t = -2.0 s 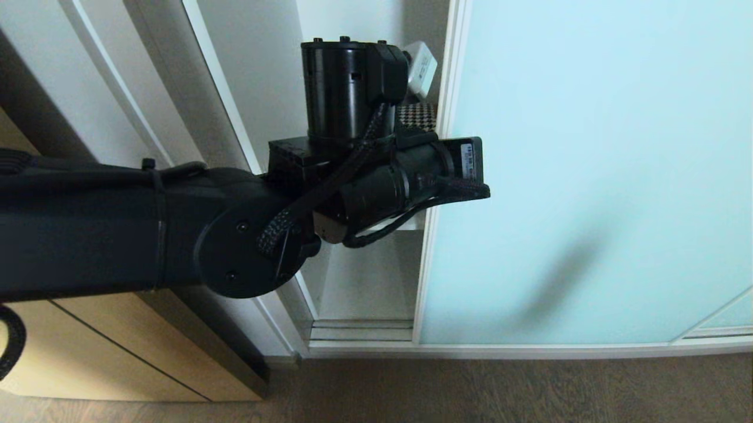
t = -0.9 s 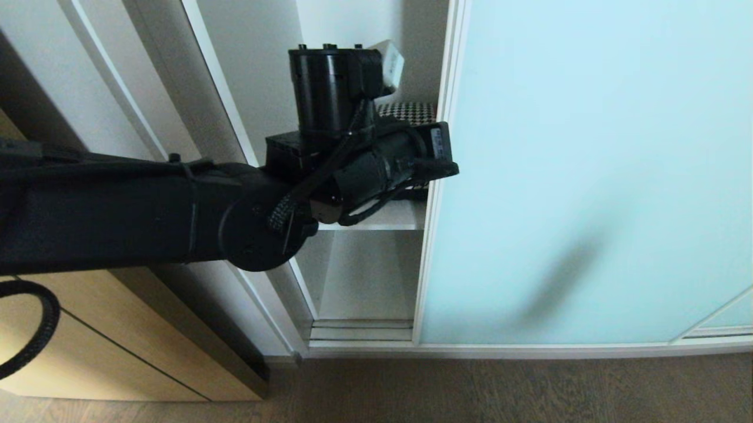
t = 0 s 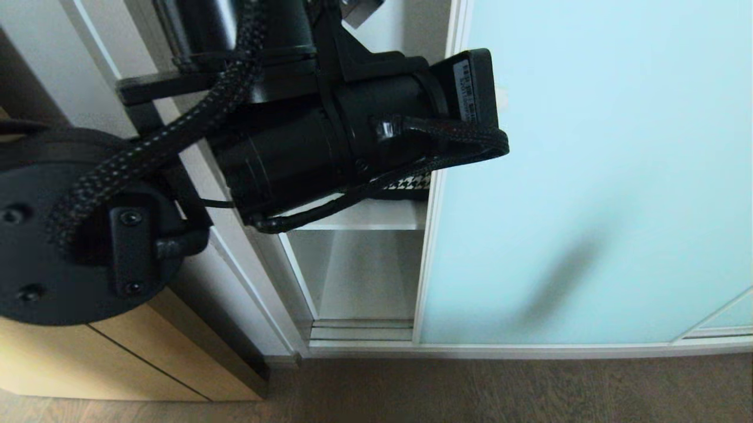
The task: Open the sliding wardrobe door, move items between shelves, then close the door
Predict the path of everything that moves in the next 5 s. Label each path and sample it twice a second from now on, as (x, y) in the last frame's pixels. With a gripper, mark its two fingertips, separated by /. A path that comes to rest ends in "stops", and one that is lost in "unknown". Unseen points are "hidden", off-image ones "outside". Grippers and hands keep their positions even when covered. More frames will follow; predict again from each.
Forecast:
light blue sliding wardrobe door: (592, 172) (592, 172) (592, 172) (592, 172) (594, 172) (589, 172) (577, 170) (554, 166) (513, 159) (488, 155) (491, 155)
robot's left gripper: (499, 92)/(501, 92) (512, 157)/(514, 157) (497, 173)/(498, 173) (475, 169)/(476, 169) (464, 160)/(465, 160) (450, 156)/(451, 156) (419, 146)/(420, 146) (358, 121)/(359, 120) (302, 73)/(302, 73) (274, 47)/(275, 46) (284, 83)/(285, 82)

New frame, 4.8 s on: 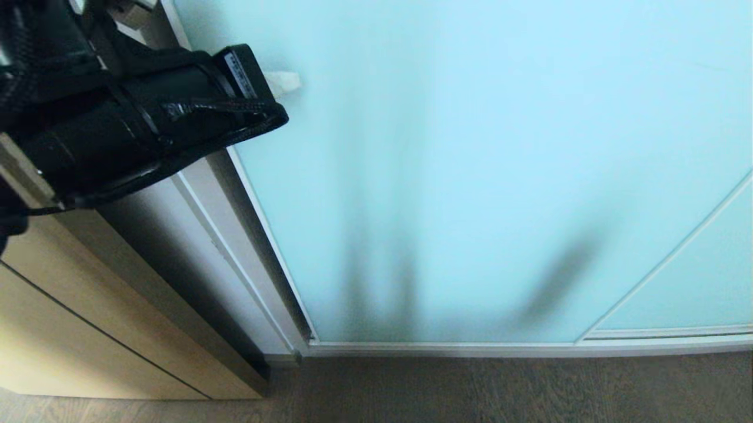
light blue sliding wardrobe door: (484, 154) (501, 157) (497, 156) (490, 154) (483, 153) (478, 152) stops
robot's left gripper: (285, 72)/(286, 72) (294, 101)/(295, 100) (279, 103)/(279, 103) (267, 89)/(267, 89) (242, 78)/(243, 78) (220, 73)/(220, 73) (211, 69)/(212, 69) (208, 70)/(209, 69) (180, 75)/(181, 75) (83, 115)/(84, 115) outside

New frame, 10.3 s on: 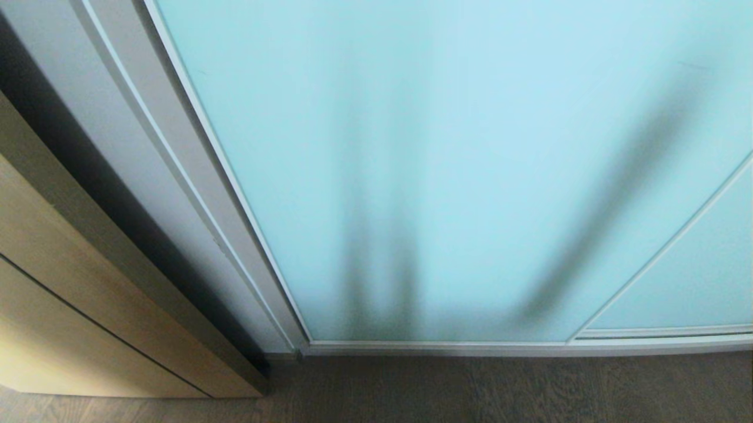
light blue sliding wardrobe door: (472, 152) (472, 152) (472, 152) (472, 152) (472, 152) (472, 152) (472, 152) (474, 152) (481, 153) (492, 155) (502, 157)

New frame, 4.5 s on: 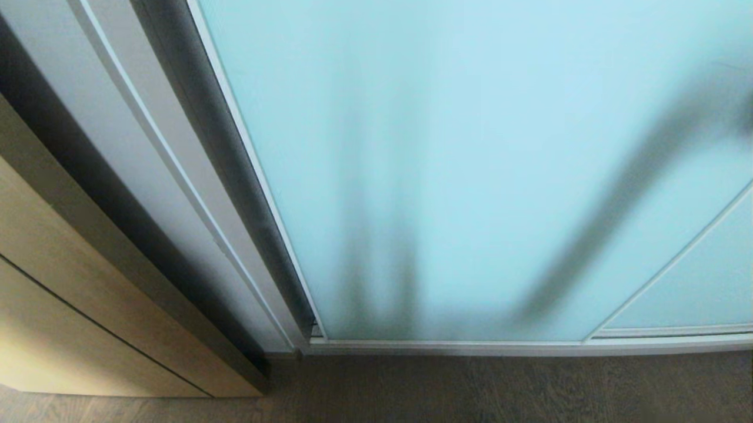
light blue sliding wardrobe door: (492, 155) (502, 157) (511, 158) stops

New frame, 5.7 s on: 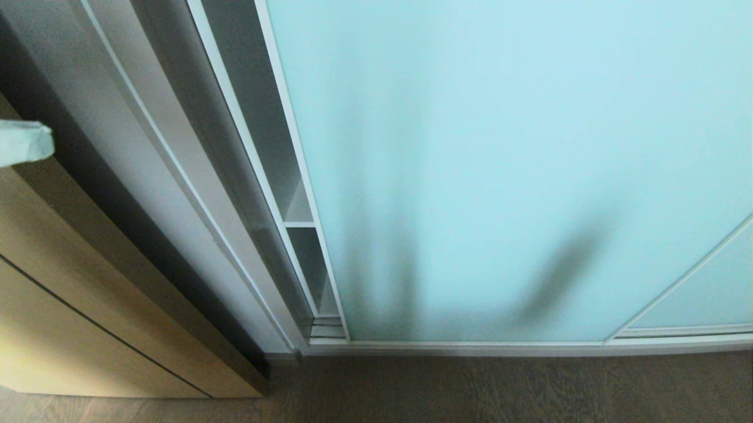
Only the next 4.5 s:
light blue sliding wardrobe door: (516, 159) (516, 159) (516, 159) (516, 159) (516, 159) (516, 159) (516, 159) (518, 159) (535, 163) (555, 167)
robot's left gripper: (33, 118)/(32, 118) (157, 83)/(157, 83) (217, 90)/(218, 90) (237, 86)/(238, 85) (236, 78)/(237, 78) (255, 93)/(256, 93) (272, 94)/(273, 94) (287, 95)/(288, 95) (310, 94)/(310, 94) (356, 102)/(357, 102)

